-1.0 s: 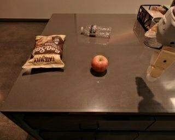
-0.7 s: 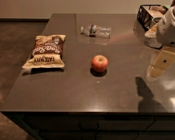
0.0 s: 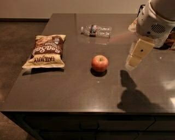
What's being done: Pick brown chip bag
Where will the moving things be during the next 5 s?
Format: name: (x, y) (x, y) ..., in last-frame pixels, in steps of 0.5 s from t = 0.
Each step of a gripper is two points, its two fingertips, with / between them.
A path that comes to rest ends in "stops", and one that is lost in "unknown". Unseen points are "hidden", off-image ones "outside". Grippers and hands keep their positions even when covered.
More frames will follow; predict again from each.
brown chip bag: (47, 51) (47, 51) (47, 51) (47, 51) (47, 51) (47, 51) (47, 51) (46, 52) (46, 51) (48, 47) (52, 40)
robot gripper: (129, 68)/(129, 29) (102, 60)/(111, 26) (77, 52)/(94, 27) (57, 48)/(80, 31) (43, 49)/(72, 36) (36, 53)/(67, 40) (35, 57)/(66, 45) (36, 59)/(64, 49) (42, 57)/(60, 50) (47, 49)/(57, 43) (53, 38)/(58, 33)

